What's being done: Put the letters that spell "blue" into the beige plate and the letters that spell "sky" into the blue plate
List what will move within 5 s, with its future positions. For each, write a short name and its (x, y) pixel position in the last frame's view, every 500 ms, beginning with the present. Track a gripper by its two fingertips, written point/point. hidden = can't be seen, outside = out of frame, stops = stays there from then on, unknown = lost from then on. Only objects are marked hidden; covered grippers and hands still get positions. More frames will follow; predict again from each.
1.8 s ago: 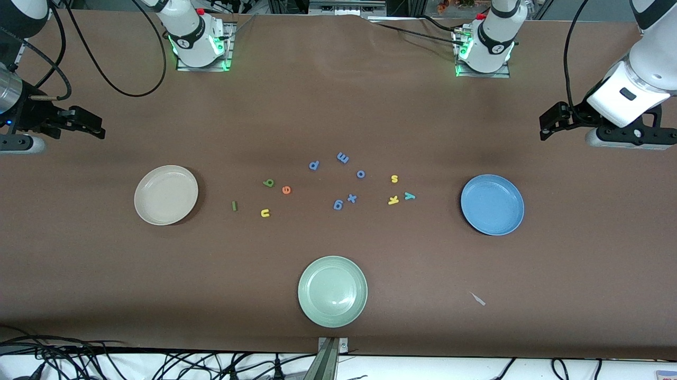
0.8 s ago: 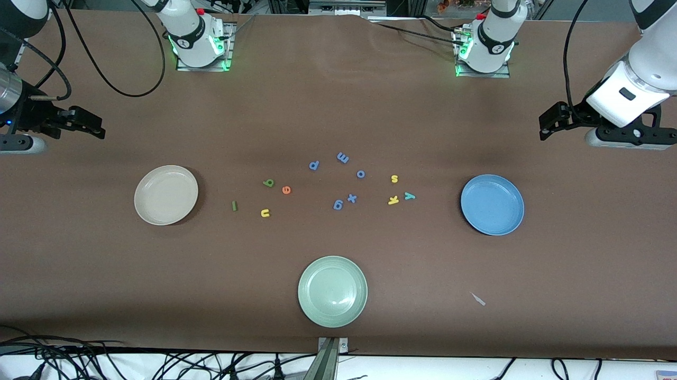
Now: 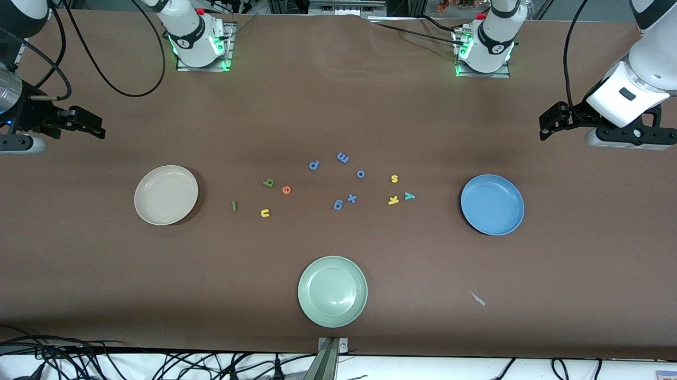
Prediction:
robot's left gripper: (542, 138)/(584, 140) (542, 138)/(584, 140) (543, 138)/(585, 140) (543, 138)/(585, 140) (543, 138)/(585, 140) (543, 138)/(585, 140) (543, 137)/(585, 140) (543, 137)/(585, 140) (543, 137)/(585, 139) (543, 137)/(585, 139) (508, 146)/(546, 151)
robot's right gripper: (62, 135)/(102, 135) (62, 135)/(102, 135) (62, 135)/(102, 135) (62, 136)/(102, 136) (62, 136)/(102, 136) (62, 136)/(102, 136) (62, 136)/(102, 136) (62, 136)/(102, 136) (62, 136)/(103, 136) (69, 138)/(110, 137) (91, 150)/(129, 148)

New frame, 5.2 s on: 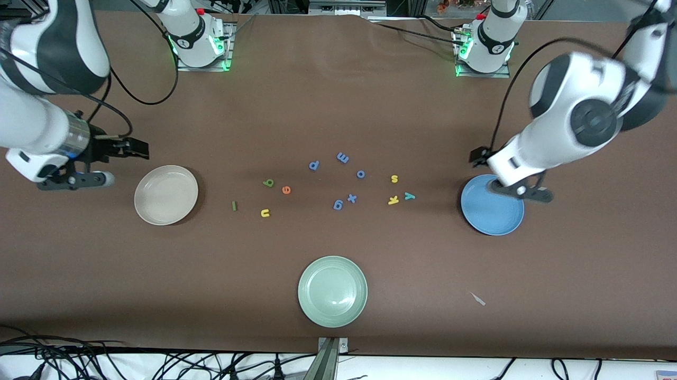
green letter l: (234, 206) (234, 206) (234, 206) (234, 206) (234, 206) (234, 206) hidden hidden (172, 198) hidden (172, 198)
yellow letter k: (394, 199) (394, 199) hidden hidden hidden hidden hidden hidden hidden (482, 204) (482, 204)
robot's left gripper: (476, 164)/(510, 172) (425, 188)/(453, 200) (398, 189)/(420, 208) (392, 186)/(403, 211) (392, 197)/(397, 216) (391, 204)/(393, 211) (439, 204)/(442, 211) (482, 201)/(486, 207) (473, 196)/(485, 214) (449, 191)/(471, 210) (403, 190)/(430, 195)
robot's right gripper: (110, 160)/(147, 157) (159, 192)/(192, 187) (196, 214)/(225, 210) (219, 210)/(246, 208) (219, 206)/(243, 204) (227, 205)/(238, 204) (231, 205)/(233, 204) (189, 203)/(191, 203) (157, 195)/(160, 194) (158, 198)/(182, 196) (205, 191)/(234, 193)

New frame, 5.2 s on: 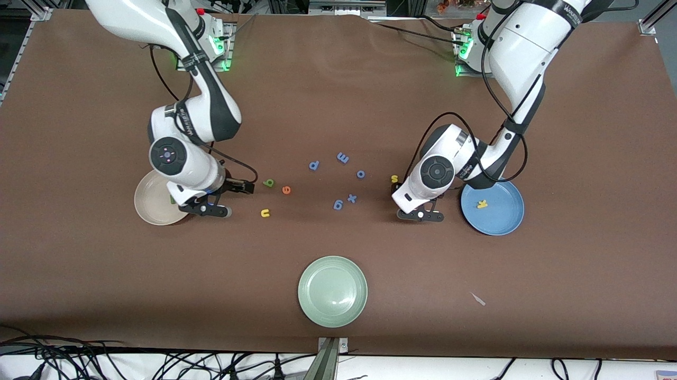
robot's left gripper: (400, 193)/(427, 196) (395, 196)/(422, 198) (403, 198)/(414, 199) (413, 202)/(424, 203) (455, 200)/(467, 200) (486, 208)/(498, 208) (451, 199)/(481, 202) (396, 180)/(424, 179) (380, 176)/(400, 175) (383, 176)/(395, 176) (398, 179)/(398, 179)
robot's right gripper: (218, 187)/(247, 191) (243, 183)/(270, 189) (254, 180)/(280, 187) (252, 176)/(277, 183) (254, 176)/(275, 182) (257, 179)/(274, 183) (258, 180)/(273, 183) stops

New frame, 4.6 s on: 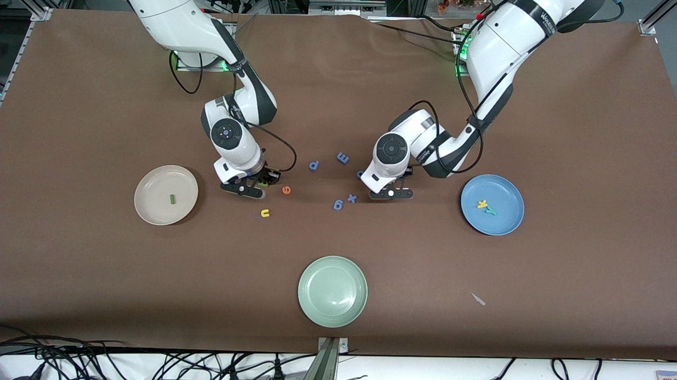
green letter b: (269, 183) (264, 186) (227, 189) (189, 192) (171, 194) (167, 195) stops
robot's left gripper: (384, 176)/(394, 176) (401, 180)/(401, 180) (393, 185)/(406, 184) (384, 183)/(405, 182) (389, 184)/(397, 183) (402, 189)/(409, 189) (457, 189)/(466, 190) (479, 189)/(497, 193) (476, 199)/(509, 206) (528, 187)/(570, 189) (550, 153)/(590, 150)
robot's right gripper: (262, 181)/(269, 183) (263, 183)/(270, 184) (243, 187)/(251, 188) (189, 190)/(198, 190) (157, 192)/(168, 192) (174, 197)/(203, 196) (224, 190)/(252, 192) (259, 188)/(286, 191) (272, 187)/(298, 189) (277, 189)/(294, 190) (280, 190)/(291, 191)

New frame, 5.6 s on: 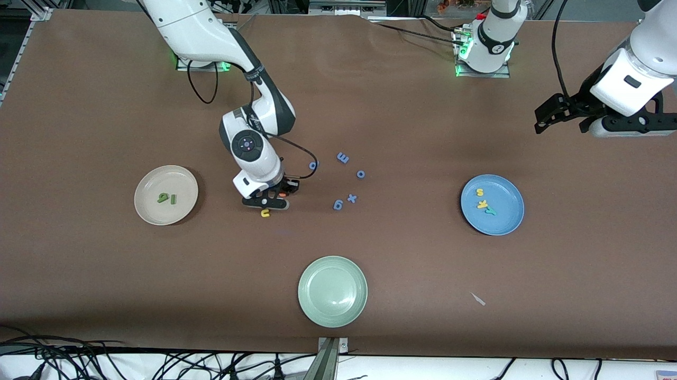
orange letter e: (284, 193) hidden hidden hidden hidden hidden (180, 195) stops
robot's right gripper: (279, 192)/(287, 193) (232, 197)/(241, 197) (187, 193)/(196, 193) (165, 192)/(178, 193) (166, 202)/(197, 202) (216, 205)/(245, 201) (244, 212)/(271, 208) (249, 215)/(275, 211) (256, 215)/(273, 212) (260, 215)/(270, 213) (256, 214)/(264, 213)

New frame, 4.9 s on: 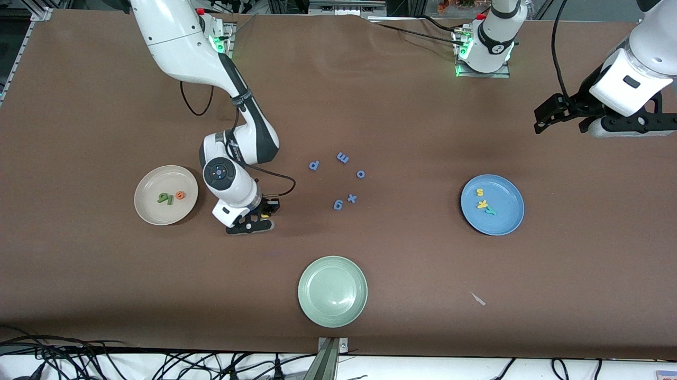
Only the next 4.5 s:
yellow letter u: (266, 213) (231, 208) (196, 203) (176, 201) stops
robot's right gripper: (260, 215)/(268, 214) (226, 210)/(234, 209) (179, 200)/(187, 199) (160, 198)/(183, 196) (166, 194)/(197, 192) (152, 179)/(185, 176) (124, 161)/(162, 155) (74, 148)/(113, 146) (58, 138)/(99, 137) (60, 139)/(101, 138)

